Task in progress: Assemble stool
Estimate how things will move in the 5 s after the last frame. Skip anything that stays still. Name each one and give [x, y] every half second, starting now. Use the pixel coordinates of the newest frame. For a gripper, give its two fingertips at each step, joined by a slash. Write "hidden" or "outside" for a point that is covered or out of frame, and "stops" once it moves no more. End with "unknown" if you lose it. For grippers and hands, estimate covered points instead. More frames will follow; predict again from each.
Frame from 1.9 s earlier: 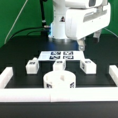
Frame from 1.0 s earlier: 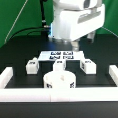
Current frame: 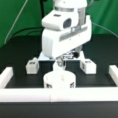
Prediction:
round white stool seat: [60, 81] [60, 81] [61, 82] [63, 82] [66, 82] [92, 83] [101, 83] [101, 83] [101, 83] [100, 83] [100, 83]
gripper: [63, 64]/[75, 58] [62, 77]/[74, 70] [63, 80]/[73, 74] [65, 79]/[71, 75] [68, 79]/[74, 75] [91, 81]/[96, 77] [104, 81]/[108, 76] [102, 81]/[108, 77] [98, 83]/[108, 75] [97, 81]/[108, 74] [89, 66]/[102, 60]

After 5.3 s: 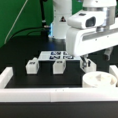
gripper: [89, 66]/[103, 61] [88, 64]/[109, 63] [85, 63]/[104, 62] [84, 63]/[102, 61] [84, 64]/[101, 62] [84, 64]/[102, 62] [84, 63]/[102, 60] [83, 66]/[101, 62] [82, 68]/[99, 65] [85, 68]/[96, 66] [87, 67]/[95, 66]

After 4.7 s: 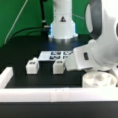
white stool leg with tags: [89, 66] [89, 66] [91, 53] [95, 48] [101, 43] [105, 44] [105, 48] [103, 56] [102, 61] [110, 63] [111, 64]
gripper: [87, 67]/[95, 66] [87, 67]/[95, 66] [88, 55]/[97, 53] [89, 54]/[98, 52] [97, 42]/[108, 39] [101, 41]/[111, 39] [100, 40]/[111, 39] [101, 51]/[110, 51] [97, 52]/[107, 52] [106, 55]/[115, 55] [106, 55]/[115, 55]

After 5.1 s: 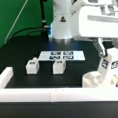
white stool leg with tags: [111, 65] [108, 69] [108, 72] [109, 73] stops
gripper: [105, 56]/[114, 56] [103, 60]/[112, 60] [104, 64]/[112, 64] [104, 65]/[113, 64] [100, 65]/[116, 64] [102, 61]/outside [104, 53]/outside [105, 61]/outside [112, 58]/outside [114, 62]/[115, 53] [116, 69]/[105, 59]

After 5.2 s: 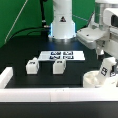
white stool leg with tags: [109, 73] [109, 72] [108, 73] [106, 74] [106, 75] [107, 75] [106, 75] [107, 74] [109, 74] stops
gripper: [114, 71]/[101, 62] [109, 69]/[104, 64] [105, 70]/[105, 64] [101, 70]/[107, 65] [98, 70]/[107, 66] [100, 69]/[112, 68] [101, 68]/[113, 68] [106, 67]/[114, 69] [113, 66]/[116, 69] [110, 63]/outside [108, 58]/outside

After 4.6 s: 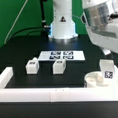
gripper: [110, 60]/outside [108, 58]/outside [107, 56]/outside [110, 59]/outside [108, 64]/[114, 56] [110, 72]/[112, 63] [110, 71]/[111, 66] [107, 71]/[113, 67] [106, 70]/[117, 67] [104, 69]/[117, 68] [102, 67]/[114, 68]

